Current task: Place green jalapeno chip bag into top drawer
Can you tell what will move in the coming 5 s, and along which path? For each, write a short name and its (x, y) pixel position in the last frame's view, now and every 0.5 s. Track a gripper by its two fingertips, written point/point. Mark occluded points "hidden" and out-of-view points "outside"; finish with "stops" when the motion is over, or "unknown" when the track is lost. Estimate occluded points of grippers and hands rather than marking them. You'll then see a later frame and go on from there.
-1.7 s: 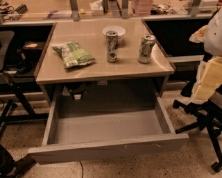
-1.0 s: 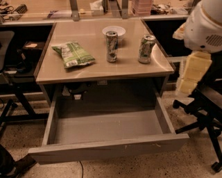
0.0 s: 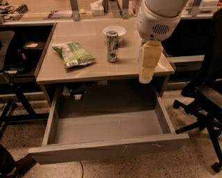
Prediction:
robot gripper with yellow fingers: (145, 81)/(137, 27) (128, 67)/(121, 18) (112, 52)/(106, 9) (102, 46)/(96, 6) (95, 46)/(89, 9) (90, 48)/(84, 14) (88, 48)/(81, 17) (87, 50)/(79, 19) (86, 53)/(79, 24) (82, 57)/(76, 28) (80, 59)/(75, 31)

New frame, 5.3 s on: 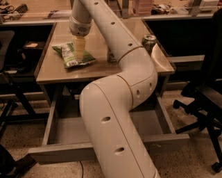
green jalapeno chip bag: (73, 54) (73, 54) (73, 54) (72, 53) (70, 49) (70, 48) (69, 44) (72, 34) (77, 21) (76, 27) (78, 33)
robot gripper with yellow fingers: (79, 60)/(74, 33) (82, 63)/(78, 36) (83, 64)/(79, 38) (82, 62)/(79, 41) (79, 57)/(77, 44) (78, 54)/(77, 46) (76, 48)/(75, 41) (79, 37)/(78, 31) (83, 26)/(82, 20) (82, 31)/(81, 25) (83, 36)/(83, 30)

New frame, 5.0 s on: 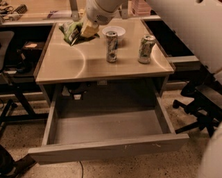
green jalapeno chip bag: (78, 33) (80, 45) (79, 49) (83, 63) (92, 88) (104, 103) (109, 108) (108, 113) (108, 114) (108, 116) (109, 117)
robot gripper with yellow fingers: (83, 36)/(83, 30) (85, 48)/(84, 42) (84, 52)/(84, 46) (87, 66)/(87, 60) (95, 91)/(95, 86) (106, 106)/(106, 100) (111, 112)/(111, 106) (109, 116)/(109, 111) (109, 117)/(109, 112) (109, 119)/(109, 114) (109, 120)/(110, 113)

